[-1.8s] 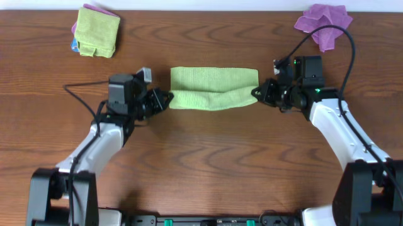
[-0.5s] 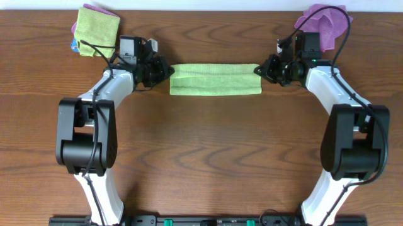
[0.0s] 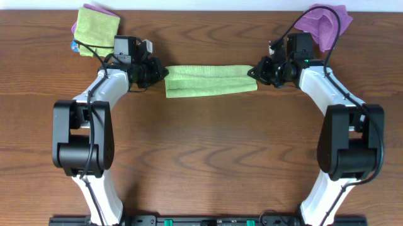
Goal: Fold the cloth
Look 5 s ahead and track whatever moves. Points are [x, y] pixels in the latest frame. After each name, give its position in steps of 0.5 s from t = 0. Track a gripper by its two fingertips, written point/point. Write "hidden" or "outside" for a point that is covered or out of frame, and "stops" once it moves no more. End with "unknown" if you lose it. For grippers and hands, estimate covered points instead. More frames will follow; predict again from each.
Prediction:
green cloth: [211, 81] [208, 83] [209, 83] [209, 83] [209, 83] [209, 83] [209, 83] [209, 84] [210, 84] [211, 88] [211, 91]
robot's left gripper: [167, 73]/[167, 72] [160, 86]/[160, 86] [159, 83]/[159, 83] [162, 83]/[168, 81] [174, 79]/[174, 79] [172, 86]/[172, 86] [174, 91]/[174, 91] stops
robot's right gripper: [249, 73]/[249, 73] [248, 76]/[248, 76] [249, 75]/[249, 75] [242, 67]/[262, 78] [259, 66]/[259, 66] [255, 67]/[255, 68] [248, 68]/[264, 74] [247, 67]/[247, 67] [247, 80]/[247, 80] [249, 95]/[249, 95] [239, 88]/[261, 89]

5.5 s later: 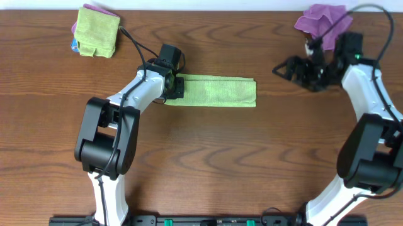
green cloth: [211, 91] [211, 91] [211, 91] [212, 91] [217, 88] [213, 85] [201, 88] stops
robot's left gripper: [172, 93]/[172, 93] [172, 93]/[172, 93] [172, 93]/[172, 93] [173, 94]/[173, 94] [178, 81]/[178, 81] [121, 47]/[121, 47] [103, 68]/[103, 68] [104, 73]/[105, 73] [103, 74]/[103, 74] [94, 74]/[95, 74] [120, 85]/[138, 81]
robot's right gripper: [271, 73]/[288, 82] [255, 86]/[267, 96] [243, 88]/[255, 96] [247, 95]/[247, 95] [259, 82]/[259, 82] [244, 74]/[244, 74] [209, 78]/[209, 78] [198, 90]/[198, 90] [184, 93]/[194, 88] [176, 88]/[192, 81] [208, 70]/[234, 62]

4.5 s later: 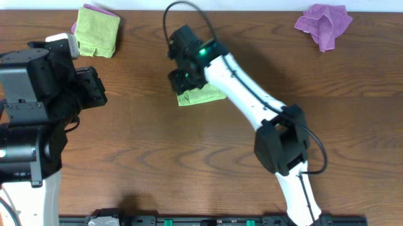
green cloth: [200, 86] [200, 86] [200, 86] [200, 86] [200, 86] [199, 87] [197, 88] [187, 78] [163, 43] [133, 13] [89, 6]
robot's left gripper: [94, 74]/[95, 74] [120, 85]/[138, 81] [167, 90]/[181, 84] [172, 99]/[186, 91] [172, 96]/[187, 86] [172, 96]/[187, 86] [172, 97]/[187, 87] [176, 97]/[189, 89] [181, 88]/[181, 87] [106, 7]/[107, 7] [70, 4]/[70, 3]
robot's right gripper: [176, 88]/[192, 81] [208, 70]/[234, 62] [243, 62]/[243, 62] [242, 71]/[242, 71] [231, 79]/[231, 79] [219, 83]/[219, 83] [214, 85]/[214, 85] [210, 86]/[210, 86] [213, 91]/[213, 91] [229, 70]/[229, 70] [229, 70]/[229, 70]

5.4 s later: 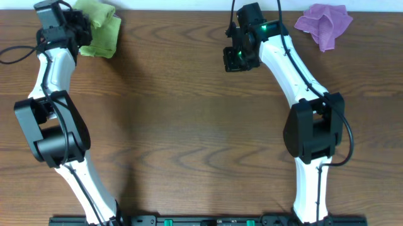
green cloth: [94, 13] [93, 16] [95, 21] stops
robot's left gripper: [87, 19]/[87, 18] [84, 32]/[82, 19] [79, 45]/[76, 17] [52, 55]/[55, 26] [52, 73]/[78, 52] [55, 100]/[92, 86] [75, 136]/[113, 128] [78, 146]/[115, 138] [79, 148]/[117, 140] [97, 121]/[133, 122] [109, 133]/[140, 134]
robot's right gripper: [228, 67]/[228, 67] [228, 67]/[228, 67] [229, 68]/[229, 68] [223, 70]/[235, 68] [231, 65]/[260, 58] [260, 79]/[298, 69] [288, 146]/[329, 135] [293, 155]/[335, 144] stops

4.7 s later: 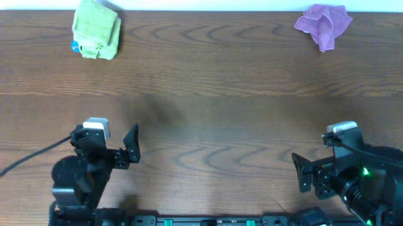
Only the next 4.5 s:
robot's left gripper: [102, 124]/[136, 125] [109, 137]/[140, 137] stops
robot's right gripper: [293, 155]/[335, 144] [293, 155]/[335, 144] [293, 155]/[335, 144] [293, 155]/[335, 144] [293, 155]/[335, 144] [309, 149]/[354, 145] [290, 158]/[329, 152] [274, 161]/[307, 154] [269, 165]/[299, 159] [269, 165]/[299, 159]

